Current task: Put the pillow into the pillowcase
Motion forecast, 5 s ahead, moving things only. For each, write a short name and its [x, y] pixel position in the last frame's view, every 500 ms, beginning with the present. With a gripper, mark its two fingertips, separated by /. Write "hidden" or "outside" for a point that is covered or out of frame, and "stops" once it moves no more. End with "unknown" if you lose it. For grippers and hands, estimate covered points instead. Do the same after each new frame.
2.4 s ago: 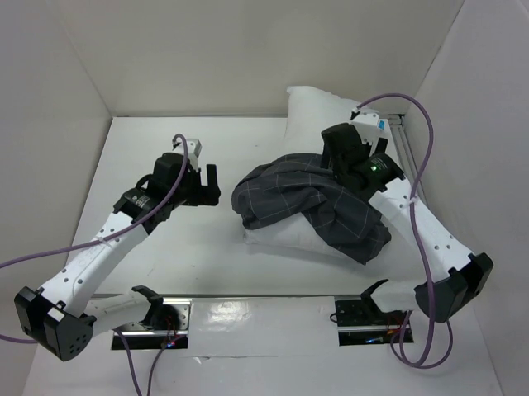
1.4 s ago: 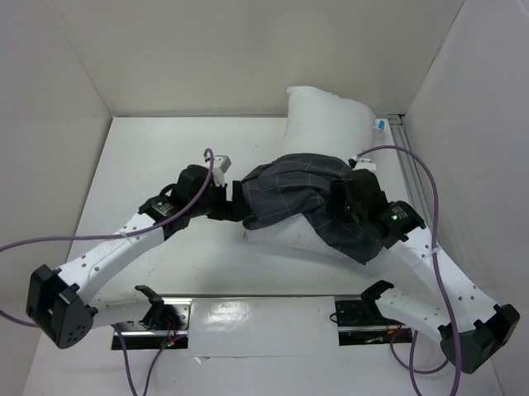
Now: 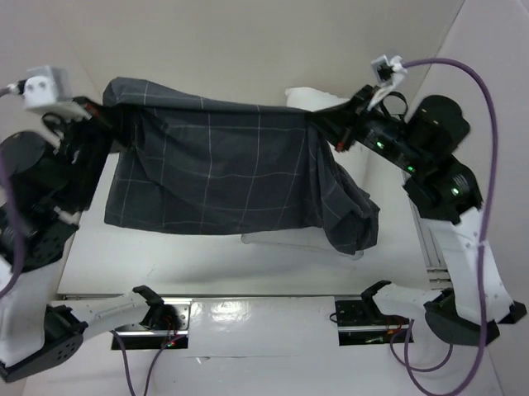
white pillow: [317, 175] [317, 175] [317, 175] [317, 175] [317, 175] [317, 175] [317, 175] [317, 175] [326, 176] [341, 178] [355, 179]
dark checked pillowcase: [236, 167] [258, 171] [279, 184] [281, 184] [282, 184] [239, 140] [211, 137] [199, 173] [195, 188] stops
robot's left gripper: [133, 100]/[133, 100] [173, 92]/[175, 91] [183, 160]/[205, 155] [188, 218]/[210, 208] [203, 205]/[203, 205] [161, 120]/[161, 120] [97, 103]/[97, 103] [156, 140]/[173, 131] [203, 187]/[220, 183] [207, 181]/[225, 177] [210, 181]/[228, 178]
robot's right gripper: [306, 112]/[306, 112] [269, 110]/[272, 110] [295, 90]/[322, 90] [333, 157]/[365, 158] [329, 208]/[358, 209] [324, 155]/[324, 155] [270, 143]/[270, 143] [302, 178]/[330, 177] [313, 199]/[315, 199] [343, 161]/[374, 168] [326, 166]/[330, 166]

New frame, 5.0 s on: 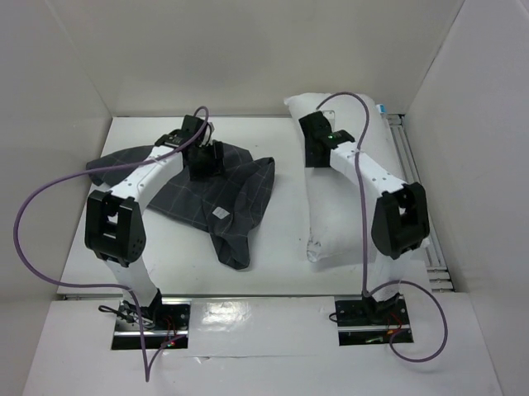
white pillow: [355, 179] [363, 185] [370, 193] stops
dark checked pillowcase: [197, 189] [197, 188] [197, 187] [197, 187] [204, 189] [208, 192] stops
robot's left gripper: [209, 180]/[227, 177] [211, 209]/[229, 208] [189, 202]/[207, 196] [180, 206]/[197, 199] [217, 217]/[235, 216] [231, 221]/[250, 222] [232, 222]/[245, 224] [235, 220]/[235, 220] [235, 218]/[252, 222] [236, 227]/[246, 229] [239, 227]/[240, 228]
robot's right gripper: [316, 163]/[333, 163] [352, 170]/[372, 174] [238, 204]/[264, 193] [240, 228]/[240, 228] [277, 224]/[277, 224] [289, 242]/[289, 242] stops

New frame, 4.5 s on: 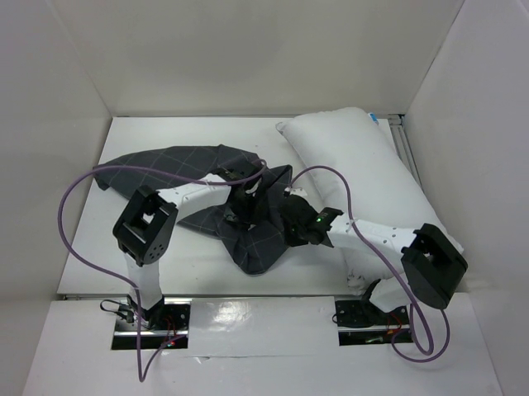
white pillow: [370, 193] [370, 193] [370, 193] [370, 193] [370, 193] [370, 193] [365, 192] [341, 202] [326, 209] [308, 208] [303, 208]
dark checked pillowcase: [209, 193] [209, 193] [209, 193] [210, 195] [211, 196] [213, 196] [212, 196] [204, 196] [200, 194] stops
robot's left gripper: [236, 227]/[247, 230] [239, 227]/[240, 228] [239, 227]/[240, 228] [239, 199]/[239, 199] [245, 180]/[245, 180] [247, 180]/[247, 180] [242, 176]/[242, 176] [226, 171]/[226, 171] [211, 164]/[211, 164] [207, 162]/[207, 162] [207, 161]/[207, 161]
robot's right gripper: [289, 240]/[289, 240] [289, 240]/[289, 240] [289, 240]/[289, 240] [290, 240]/[290, 240] [274, 235]/[301, 229] [312, 158]/[340, 162] [332, 152]/[332, 152] [317, 196]/[317, 196] [305, 214]/[305, 214] [296, 212]/[322, 207] [324, 228]/[353, 235]

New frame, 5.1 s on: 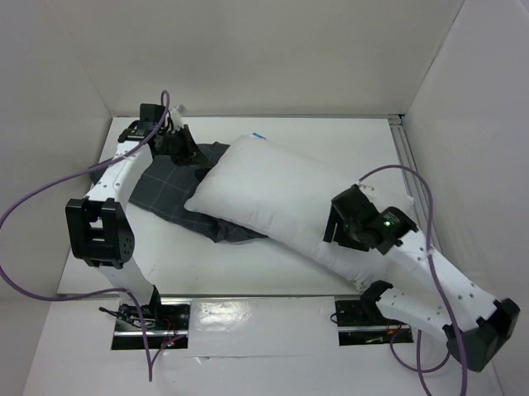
white pillow: [303, 208] [314, 206] [326, 213] [327, 216] [332, 216] [341, 210] [340, 212] [333, 227] [330, 235] stops
dark checked pillowcase: [198, 191] [199, 193] [208, 192] [208, 192] [210, 193] [215, 195] [215, 195] [204, 189] stops
robot's left gripper: [207, 161]/[207, 161] [206, 160]/[206, 160] [205, 160]/[205, 160] [216, 172]/[216, 172] [212, 179]/[212, 179] [219, 186]/[239, 183] [227, 188]/[227, 188] [211, 164]/[211, 164] [211, 173]/[211, 173] [209, 174]/[209, 174] [206, 177]/[206, 177]
robot's right gripper: [327, 237]/[350, 242] [365, 229]/[365, 229] [356, 198]/[387, 212] [248, 187]/[277, 185] [267, 184]/[267, 184] [295, 165]/[295, 165] [290, 170]/[290, 170] [269, 209]/[269, 209] [266, 234]/[266, 234] [265, 246]/[265, 246] [264, 249]/[264, 249]

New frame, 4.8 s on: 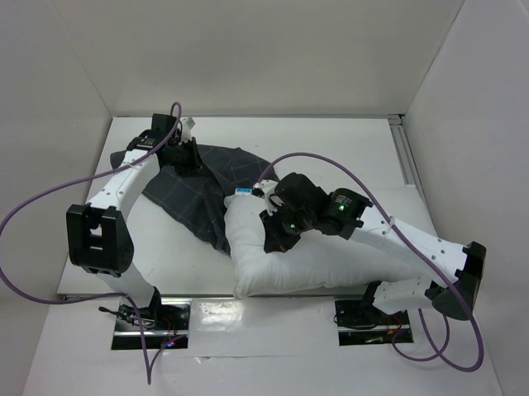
white pillow: [328, 241] [329, 228] [329, 214] [331, 209] [330, 213] [329, 218] [329, 218] [329, 220] [331, 217] [333, 213] [334, 212]
dark checked pillowcase: [203, 191] [201, 187] [199, 183] [200, 183] [196, 184] [192, 184] [193, 182] [193, 181] [195, 179] [198, 176] [199, 175]
robot's left gripper: [208, 174]/[208, 174] [206, 185]/[206, 185] [209, 191]/[209, 191] [218, 189]/[218, 189] [221, 181]/[232, 183] [220, 170]/[240, 172] [239, 169]/[239, 169] [251, 145]/[251, 145] [252, 166]/[252, 166] [254, 157]/[258, 157] [225, 174]/[241, 175]
robot's right gripper: [266, 249]/[266, 249] [257, 215]/[257, 215] [267, 178]/[267, 178] [276, 161]/[276, 161] [268, 185]/[268, 185] [266, 195]/[266, 195] [265, 194]/[265, 194] [262, 202]/[262, 202] [270, 188]/[270, 188] [260, 183]/[280, 180] [275, 188]/[304, 182]

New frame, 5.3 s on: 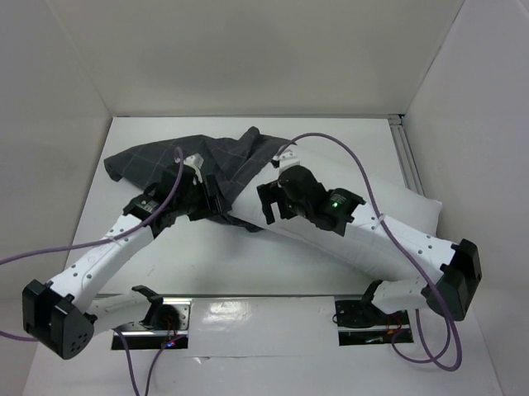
white pillow: [334, 212] [334, 210] [333, 205] [330, 190] [326, 195] [324, 198] [324, 198] [324, 198] [324, 196] [325, 193] [328, 197]
dark checked pillowcase: [199, 174] [199, 174] [198, 173] [189, 178] [183, 179] stops
robot's left gripper: [214, 211]/[231, 206] [228, 212]/[228, 212] [232, 205]/[232, 205] [240, 181]/[240, 181] [230, 187]/[230, 187] [223, 190]/[231, 189] [216, 185]/[233, 183] [213, 205]/[225, 204] [220, 197]/[220, 197] [227, 180]/[227, 180] [245, 170]/[245, 170]
robot's right gripper: [264, 210]/[291, 198] [255, 220]/[281, 205] [270, 194]/[270, 194] [267, 171]/[267, 171] [258, 189]/[258, 189] [259, 193]/[259, 193] [259, 195]/[259, 195] [257, 195]/[257, 195] [257, 190]/[257, 190] [255, 186]/[255, 186] [259, 203]/[259, 203]

